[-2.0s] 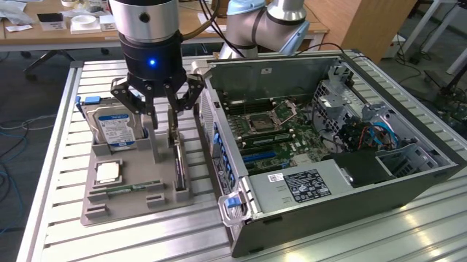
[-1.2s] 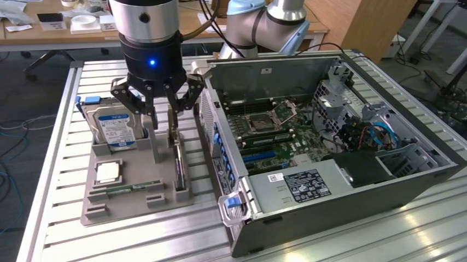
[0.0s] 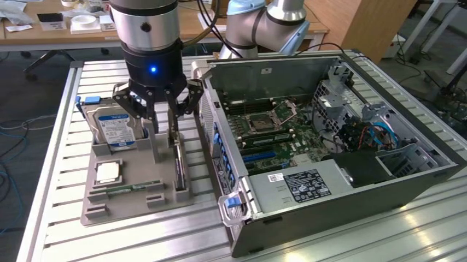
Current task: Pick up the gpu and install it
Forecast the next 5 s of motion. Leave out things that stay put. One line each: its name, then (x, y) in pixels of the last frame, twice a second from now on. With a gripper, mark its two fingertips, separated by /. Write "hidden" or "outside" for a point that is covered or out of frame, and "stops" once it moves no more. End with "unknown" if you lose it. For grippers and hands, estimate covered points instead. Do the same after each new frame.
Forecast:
gripper: (176, 128)/(158, 130) (176, 128)/(158, 130) (176, 131)/(158, 133) (176, 131)/(158, 133) (176, 131)/(158, 133) (176, 131)/(159, 133) (176, 133)/(159, 135) (178, 133)/(161, 135) (180, 133)/(163, 135) stops

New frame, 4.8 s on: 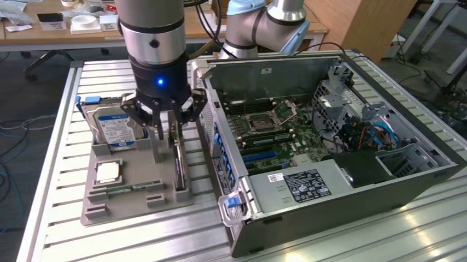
gripper: (180, 135)/(163, 137) (180, 137)/(163, 138) (180, 137)/(163, 139) (180, 140)/(164, 142) (180, 141)/(164, 143) (182, 142)/(165, 143) (184, 142)/(167, 144) (184, 144)/(168, 146) stops

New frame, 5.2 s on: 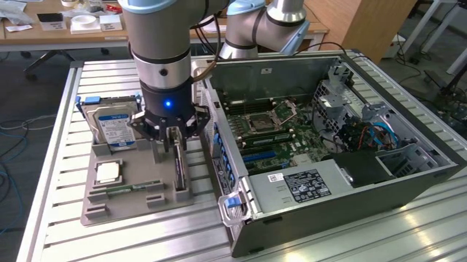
gripper: (184, 147)/(168, 149) (184, 148)/(169, 150) (185, 150)/(169, 152) (185, 152)/(169, 153) (185, 153)/(169, 155) (185, 153)/(169, 155) (185, 154)/(169, 156) (185, 155)/(170, 157) stops

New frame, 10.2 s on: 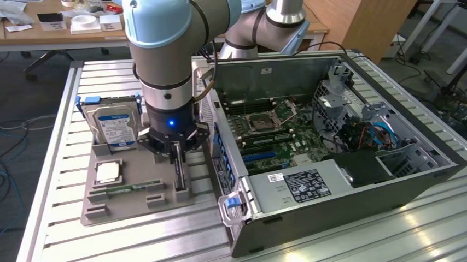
graphics card: (177, 154) (178, 154) (178, 154) (178, 154) (178, 154) (178, 151) (177, 148) (177, 142) (176, 136) (175, 131) (175, 125)
gripper: (184, 159)/(173, 160) (183, 159)/(175, 160) (183, 159)/(175, 160) (182, 159)/(174, 160) (182, 159)/(174, 160) (182, 156)/(174, 157) (182, 150)/(173, 152) (181, 144)/(172, 145) (181, 136)/(172, 138) (180, 129)/(171, 130) (180, 122)/(170, 123)

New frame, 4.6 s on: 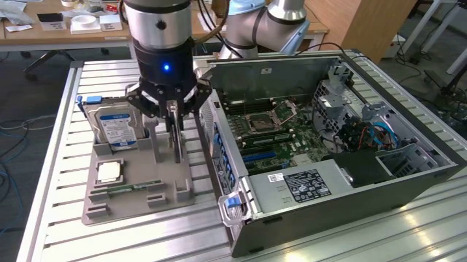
graphics card: (175, 130) (175, 124) (174, 117) (174, 111) (173, 106) (173, 103) (173, 102) (172, 101) (172, 99) (176, 98) (181, 97)
gripper: (180, 127)/(171, 129) (179, 121)/(170, 122) (179, 113)/(169, 114) (179, 108)/(168, 109) (178, 103)/(168, 104) (178, 98)/(167, 99) (178, 95)/(167, 96) (178, 95)/(167, 96) (178, 95)/(167, 96) (180, 94)/(169, 95) (183, 94)/(173, 95)

